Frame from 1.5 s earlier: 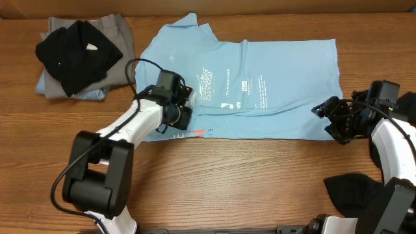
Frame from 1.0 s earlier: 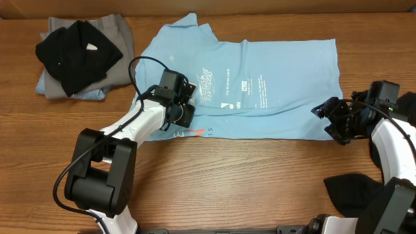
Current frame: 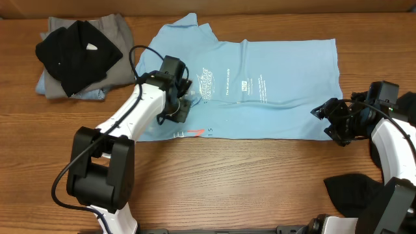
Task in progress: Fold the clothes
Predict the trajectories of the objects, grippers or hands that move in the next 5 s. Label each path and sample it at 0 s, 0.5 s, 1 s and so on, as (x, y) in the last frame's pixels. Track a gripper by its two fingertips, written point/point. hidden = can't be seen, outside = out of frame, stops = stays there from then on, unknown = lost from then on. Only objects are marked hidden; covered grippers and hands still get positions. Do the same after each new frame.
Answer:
robot's left gripper: (175, 114)/(179, 115) (152, 115)/(152, 115) (150, 103)/(154, 103) (147, 99)/(152, 100) (149, 115)/(156, 116) (151, 109)/(151, 109) (145, 83)/(158, 83) (172, 103)/(172, 103) (192, 105)/(192, 105) (188, 75)/(190, 76) (180, 79)/(180, 79)

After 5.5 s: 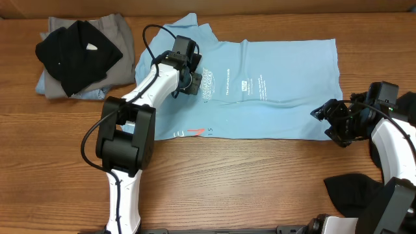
robot's left gripper: (190, 85)/(190, 85) (190, 83)/(190, 83) (193, 98)/(193, 98) (192, 83)/(192, 83) (184, 91)/(184, 91) (191, 93)/(191, 93) (180, 63)/(180, 63) (187, 84)/(187, 84) (185, 82)/(185, 82) (177, 65)/(178, 65) (166, 77)/(166, 77)

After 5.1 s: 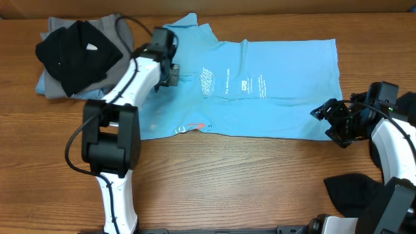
robot's left gripper: (164, 79)/(164, 79) (151, 81)/(159, 81) (121, 94)/(129, 94) (131, 76)/(145, 75) (138, 75)/(152, 76) (140, 73)/(155, 76) (147, 78)/(153, 79) (151, 73)/(151, 73) (161, 62)/(161, 62) (161, 55)/(164, 55) (139, 85)/(156, 86)
robot's right gripper: (311, 113)/(326, 131) (313, 109)/(327, 126) (317, 102)/(334, 119) stops

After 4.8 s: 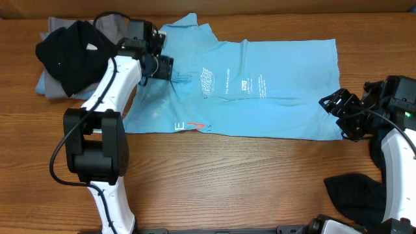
light blue t-shirt: (235, 86) (235, 86) (229, 89) (224, 91) (220, 93) (216, 96) (213, 98) (213, 98) (213, 101) (214, 105) (214, 105)
robot's left gripper: (150, 68)/(169, 70) (123, 105)/(140, 103) (124, 127)/(135, 126) (110, 134)/(110, 134) (97, 139)/(98, 139) (97, 138)/(98, 138) (97, 138)/(98, 138) (97, 138)/(98, 138) (96, 139)/(96, 139) (90, 143)/(103, 140) (96, 99)/(113, 93)
robot's right gripper: (320, 102)/(336, 121) (323, 99)/(342, 119) (324, 103)/(345, 124) (322, 113)/(343, 133) (313, 132)/(329, 146) (308, 150)/(315, 157) (308, 144)/(314, 150) (309, 152)/(309, 152) (323, 156)/(323, 156) (320, 155)/(333, 167) (313, 130)/(315, 132)

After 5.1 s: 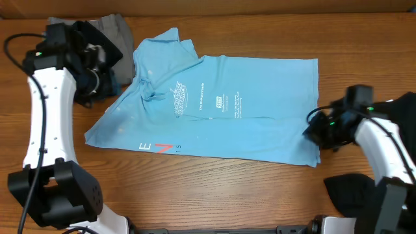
light blue t-shirt: (214, 105) (214, 105) (217, 115) (215, 118) (212, 120) stops
robot's left gripper: (104, 96)/(121, 92) (124, 133)/(126, 132) (118, 151)/(118, 151) (115, 184)/(116, 184) (108, 122)/(120, 117) (144, 47)/(162, 50) (154, 46)/(175, 52) (164, 48)/(169, 49) (165, 38)/(165, 38) (162, 44)/(173, 47) (166, 49)/(175, 51)
robot's right gripper: (304, 134)/(305, 135) (297, 151)/(298, 151) (301, 166)/(301, 166) (314, 171)/(314, 171) (319, 117)/(324, 123) (320, 89)/(334, 102) (315, 93)/(329, 107) (313, 95)/(328, 109) (319, 80)/(333, 93) (314, 77)/(329, 90) (309, 81)/(323, 93)

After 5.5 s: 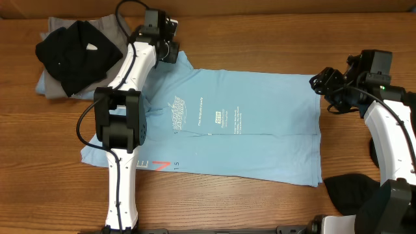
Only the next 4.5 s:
robot's left gripper: (168, 52)/(169, 52) (160, 43)/(171, 46) (166, 48)/(166, 48) (159, 45)/(170, 47) (164, 47)/(166, 47) (164, 45)/(165, 45) (150, 23)/(150, 23) (138, 31)/(138, 31) (131, 34)/(131, 34) (130, 41)/(130, 41)
robot's right gripper: (311, 80)/(326, 93) (312, 78)/(327, 90) (312, 78)/(327, 91) (315, 77)/(330, 89) (315, 78)/(330, 90) (316, 75)/(331, 87) (319, 58)/(334, 69) (310, 72)/(326, 82) (311, 73)/(320, 79) (313, 80)/(313, 80)

